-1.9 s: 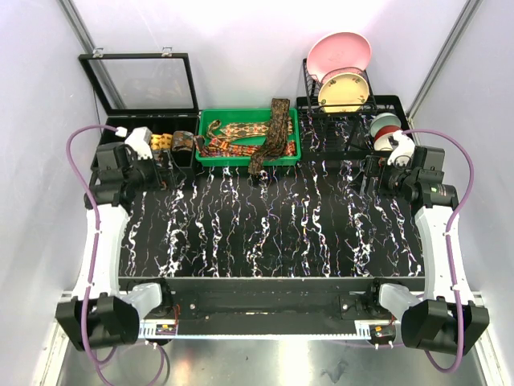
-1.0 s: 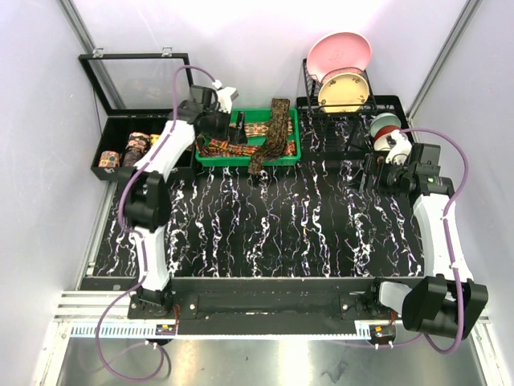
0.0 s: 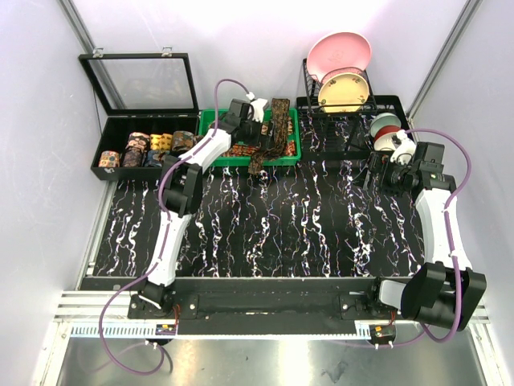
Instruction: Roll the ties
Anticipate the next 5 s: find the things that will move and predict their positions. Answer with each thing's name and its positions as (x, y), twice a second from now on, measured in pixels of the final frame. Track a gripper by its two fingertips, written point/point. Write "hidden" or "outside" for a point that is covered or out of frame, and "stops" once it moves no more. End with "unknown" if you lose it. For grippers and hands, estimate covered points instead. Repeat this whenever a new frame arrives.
dark brown patterned tie: (274, 135) (274, 135) (274, 135) (274, 135) (274, 135) (274, 135) (272, 135) (271, 133) (271, 134) (270, 135) (265, 128)
left gripper: (266, 149)/(273, 144) (274, 156)/(282, 150) (274, 155)/(283, 150) (274, 156)/(284, 151) (272, 158)/(282, 152) (266, 154)/(272, 150) (259, 152)/(263, 149) (256, 141)/(260, 139) (256, 146)/(260, 144) (253, 146)/(257, 144) (247, 119)/(251, 116)

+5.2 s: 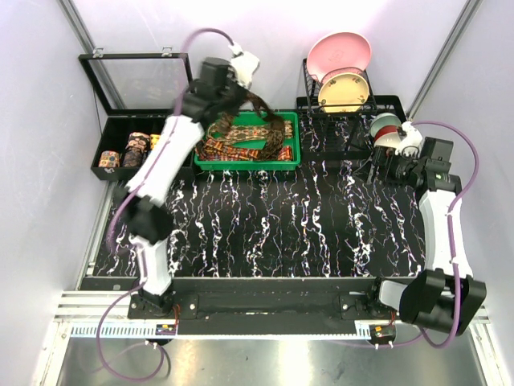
dark brown patterned tie: (262, 122) (220, 101) (215, 148) (209, 154) (240, 187) (278, 224) (283, 237) (286, 236) (291, 234) stops
left gripper: (243, 98)/(247, 95) (187, 65)/(191, 60) (189, 67)/(193, 63) (178, 69)/(182, 65) (178, 142)/(182, 138) (185, 226)/(188, 222) (192, 237)/(196, 233) (185, 230)/(191, 226) (168, 223)/(176, 216) (174, 240)/(176, 231) (177, 236)/(179, 230)
right gripper: (369, 183)/(356, 173) (325, 182)/(312, 168) (238, 222)/(226, 210) (226, 246)/(216, 236) (278, 241)/(271, 233) (336, 234)/(332, 228) (332, 241)/(324, 234) (336, 239)/(323, 232) (352, 228)/(336, 227) (355, 249)/(345, 244) (358, 246)/(348, 240)

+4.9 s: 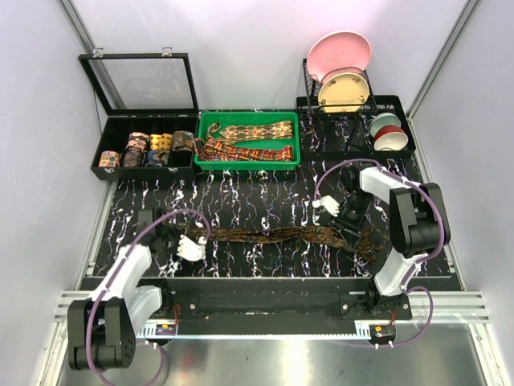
dark brown patterned tie: (292, 234) (292, 233) (289, 230) (289, 228) (289, 228) (288, 229) (287, 229) (285, 229) (284, 229) (290, 229) (318, 229)
left gripper: (178, 237)/(180, 230) (172, 231)/(175, 227) (171, 222)/(176, 218) (159, 215)/(170, 211) (166, 232)/(172, 224) (174, 232)/(179, 225) (186, 230)/(191, 225) (186, 229)/(190, 225) (176, 228)/(181, 224) (169, 225)/(176, 221) (175, 211)/(187, 204)
right gripper: (357, 246)/(347, 240) (361, 246)/(352, 240) (362, 242)/(353, 237) (365, 216)/(354, 214) (377, 218)/(367, 218) (375, 228)/(367, 226) (375, 231)/(369, 228) (375, 233)/(370, 230) (376, 234)/(370, 231) (383, 234)/(377, 231) (410, 230)/(405, 226)

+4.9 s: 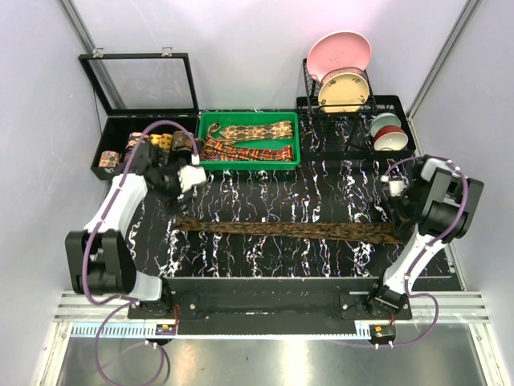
dark brown patterned tie: (307, 230) (354, 225) (355, 225) (355, 225) (360, 225) stops
left gripper: (172, 214)/(184, 209) (183, 200)/(195, 189) (192, 220)/(203, 213) (212, 231)/(220, 225) (224, 230)/(232, 225) (224, 226)/(231, 219) (228, 224)/(235, 218) (233, 226)/(239, 221) (235, 228)/(240, 224) (240, 228)/(246, 224) (241, 228)/(247, 224)
right gripper: (402, 235)/(397, 232) (437, 213)/(430, 209) (384, 208)/(369, 198) (371, 220)/(356, 215) (383, 223)/(370, 218) (369, 183)/(353, 176) (307, 191)/(297, 185) (274, 212)/(267, 208) (262, 225)/(256, 221) (262, 229)/(256, 227) (265, 226)/(259, 224)

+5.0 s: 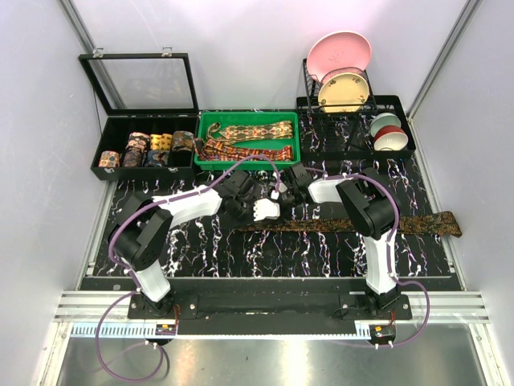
left gripper: (241, 228)/(247, 224) (233, 229)/(241, 224) (224, 231)/(234, 225) (234, 232)/(243, 226) (244, 233)/(253, 227) (243, 232)/(252, 226) (237, 231)/(246, 226) (225, 232)/(234, 226) (236, 227)/(245, 222) (246, 223)/(255, 219) (246, 225)/(254, 221)

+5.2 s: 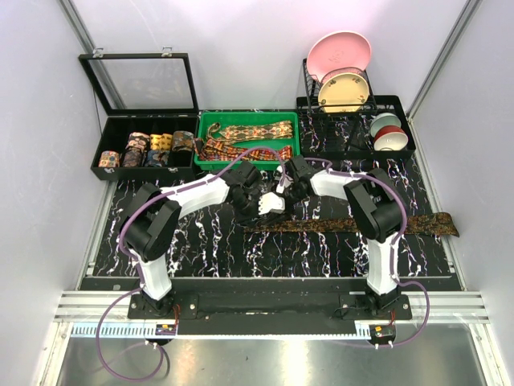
left gripper: (245, 227)/(252, 223) (244, 227)/(251, 223) (243, 228)/(250, 224) (242, 228)/(250, 224) (242, 228)/(249, 224) (242, 228)/(249, 224) (237, 226)/(246, 220) (228, 222)/(241, 214) (224, 209)/(239, 198) (235, 226)/(244, 216) (244, 239)/(251, 226)
right gripper: (274, 220)/(267, 217) (273, 220)/(267, 217) (271, 223)/(264, 221) (268, 228)/(262, 226) stops

